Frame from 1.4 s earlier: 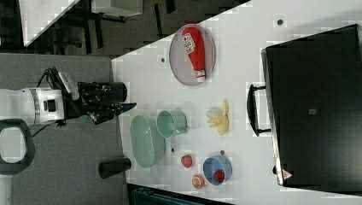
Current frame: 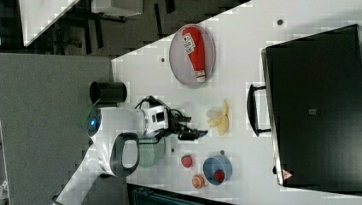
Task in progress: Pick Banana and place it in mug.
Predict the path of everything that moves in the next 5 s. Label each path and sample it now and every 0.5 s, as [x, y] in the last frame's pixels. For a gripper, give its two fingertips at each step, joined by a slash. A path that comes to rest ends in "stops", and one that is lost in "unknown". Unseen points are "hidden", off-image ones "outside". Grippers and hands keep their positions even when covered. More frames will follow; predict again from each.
yellow peeled toy banana: [219, 119] [219, 119] [218, 116] [211, 113] [167, 117] [122, 122] [121, 127] [151, 132] [160, 129] [168, 127] [171, 126]
black robot gripper: [208, 132]/[191, 119] [220, 124]/[204, 116] [223, 121]/[210, 115] [220, 119]/[209, 116] [176, 124]/[166, 120] [133, 129]/[123, 125] [130, 134]/[120, 130] [155, 139]/[146, 134] [147, 139]/[137, 129] [140, 139]/[129, 124] [132, 141]/[121, 118]

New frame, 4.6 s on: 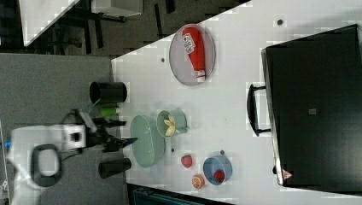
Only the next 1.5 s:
black robot gripper: [137, 139]/[127, 123] [130, 141]/[119, 116] [133, 145]/[122, 118] [136, 147]/[126, 120]

